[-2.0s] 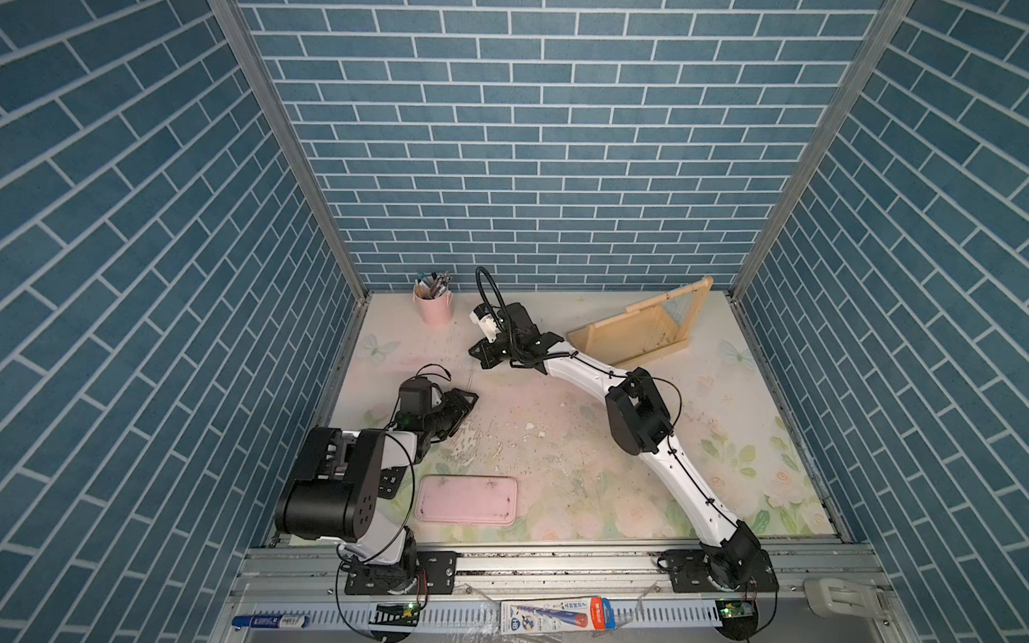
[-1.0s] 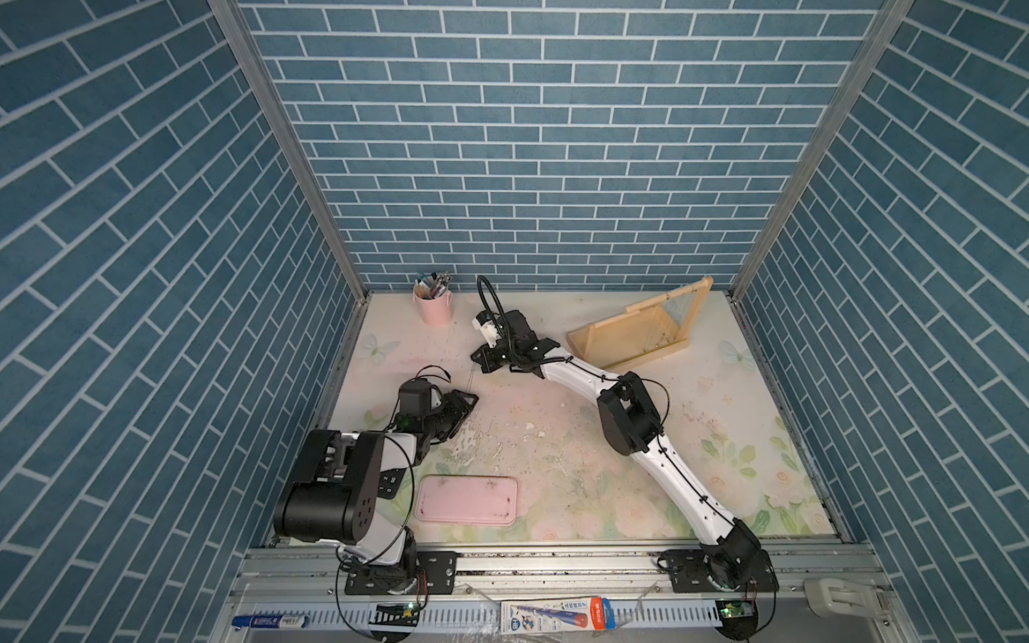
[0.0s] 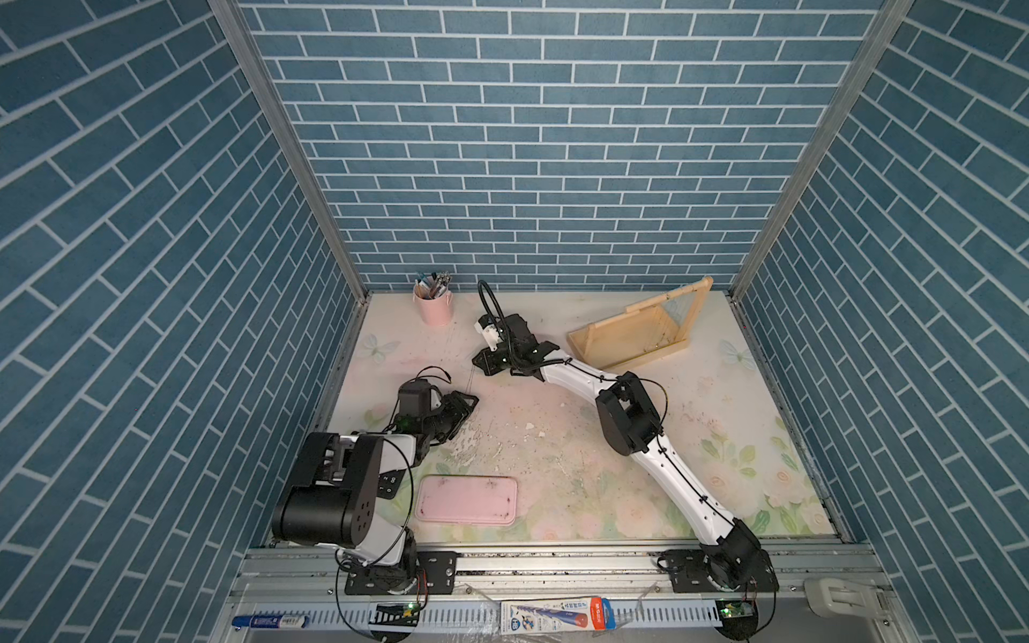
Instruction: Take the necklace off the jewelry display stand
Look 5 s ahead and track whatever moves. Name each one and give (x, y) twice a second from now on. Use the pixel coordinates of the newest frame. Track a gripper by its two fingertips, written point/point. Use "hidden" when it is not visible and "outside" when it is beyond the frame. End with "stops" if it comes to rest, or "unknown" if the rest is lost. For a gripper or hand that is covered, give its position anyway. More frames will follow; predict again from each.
robot's left gripper: (466, 417)/(478, 401) (466, 417)/(478, 401) (466, 417)/(478, 401) (467, 418)/(479, 402) (465, 419)/(482, 399) (460, 389)/(483, 366) (479, 330)/(516, 321) (546, 283)/(592, 300) (587, 282)/(628, 304) (605, 295)/(645, 312) (590, 302)/(627, 308)
robot's right gripper: (473, 361)/(475, 360) (474, 359)/(479, 357) (474, 357)/(482, 353) (471, 356)/(485, 351) (475, 348)/(494, 342) (484, 307)/(508, 301) (537, 275)/(565, 271) (633, 279)/(666, 282) (674, 298)/(696, 305) (669, 300)/(682, 304) (668, 293)/(677, 296)

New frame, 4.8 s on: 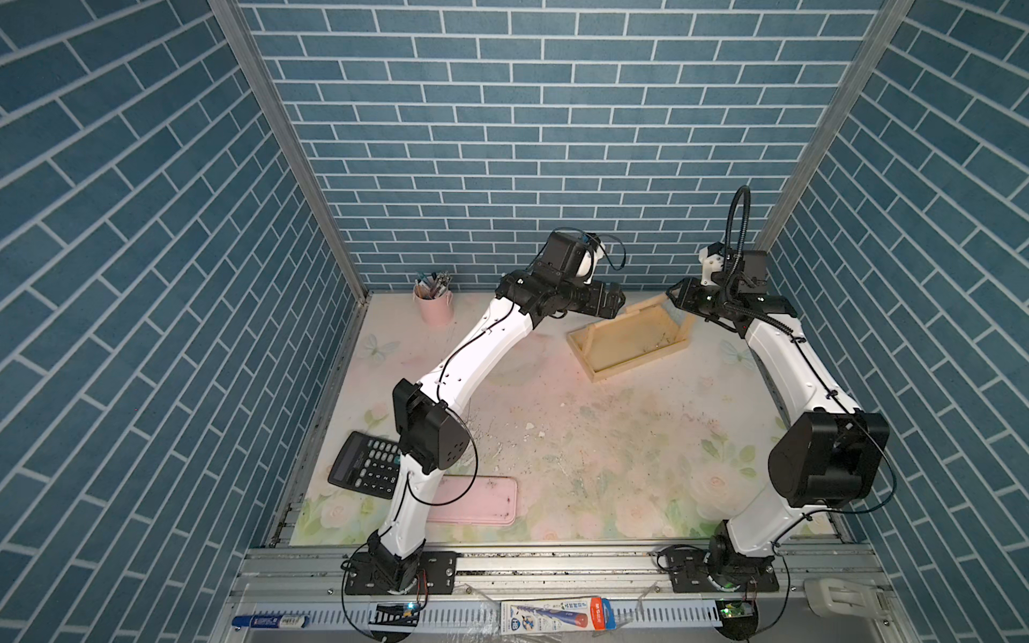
robot's left gripper: (587, 294)/(625, 301) (589, 307)/(627, 313) (588, 313)/(625, 319) (587, 314)/(624, 320) (583, 321)/(621, 324) (583, 317)/(620, 319) (586, 326)/(622, 327) stops
robot's right gripper: (668, 291)/(679, 296) (665, 294)/(674, 297) (665, 294)/(669, 295) (668, 294)/(668, 294) (669, 290)/(670, 290) (670, 290)/(671, 290) (662, 312)/(676, 316) (663, 307)/(672, 309) (663, 301)/(668, 301) stops

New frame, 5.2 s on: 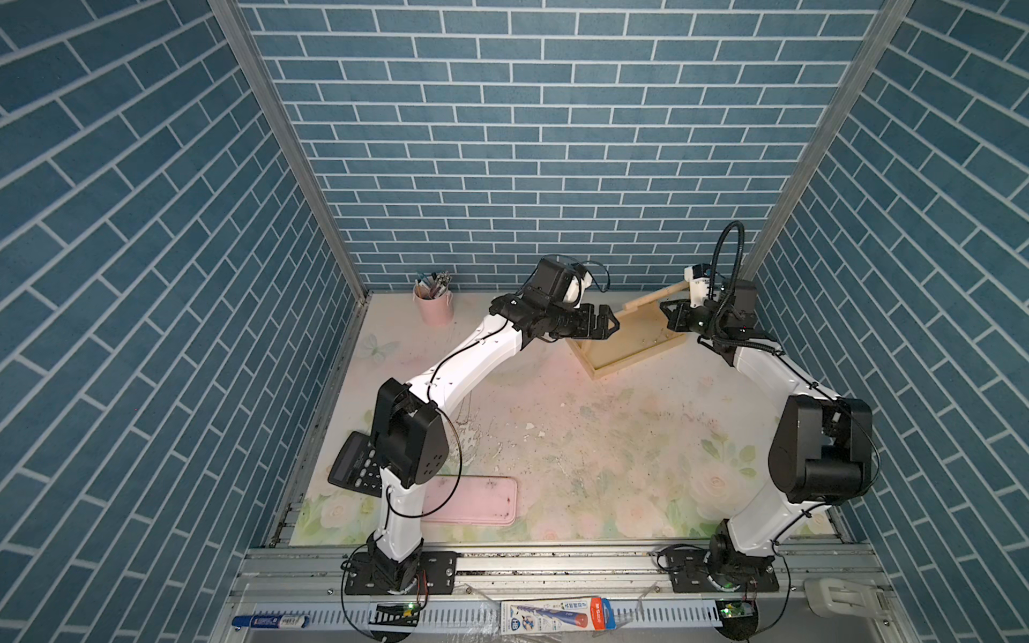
thin silver chain necklace: (662, 318) (662, 318) (662, 317) (659, 312) (653, 308) (638, 304) (620, 297) (597, 298) (584, 300) (576, 301) (572, 302)
robot's left gripper: (583, 326)/(618, 325) (582, 329)/(617, 328) (581, 336)/(616, 334) (578, 337)/(613, 335) (572, 339)/(607, 336) (550, 349)/(581, 338) (555, 345)/(577, 329) (559, 342)/(575, 325) (567, 340)/(579, 321) stops
robot's right gripper: (662, 305)/(662, 305) (666, 302)/(666, 302) (667, 299)/(668, 299) (665, 291)/(666, 291) (656, 282)/(656, 282) (639, 275)/(639, 274) (621, 266)/(621, 266) (599, 264)/(600, 264) (585, 267)/(585, 267) (577, 269)/(578, 269) (573, 271)/(573, 271)

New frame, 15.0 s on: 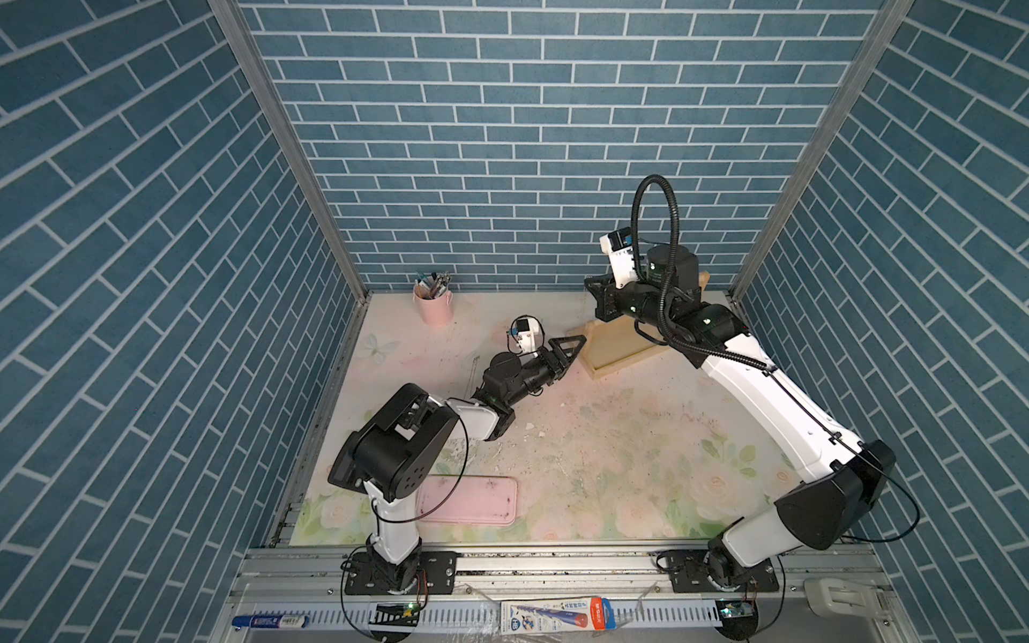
thin silver chain necklace: (584, 313) (585, 313) (587, 313) (587, 315) (587, 315) (587, 316) (587, 318) (587, 322) (585, 328) (567, 345) (544, 365)
robot's left gripper: (578, 350)/(585, 339) (579, 351)/(586, 341) (579, 353)/(586, 344) (580, 355)/(586, 345) (580, 358)/(586, 348) (581, 358)/(587, 351) (583, 358)/(586, 354) (585, 358)/(586, 358) (586, 367)/(586, 366) (567, 375)/(567, 375) (543, 400)/(544, 399)
robot's right gripper: (586, 282)/(587, 282) (588, 281)/(588, 281) (591, 280)/(592, 280) (591, 281)/(591, 281) (591, 281)/(592, 281) (591, 281)/(592, 281) (591, 281)/(592, 281) (593, 283)/(593, 283) (593, 288)/(593, 287) (582, 304)/(582, 304) (552, 329)/(552, 329)

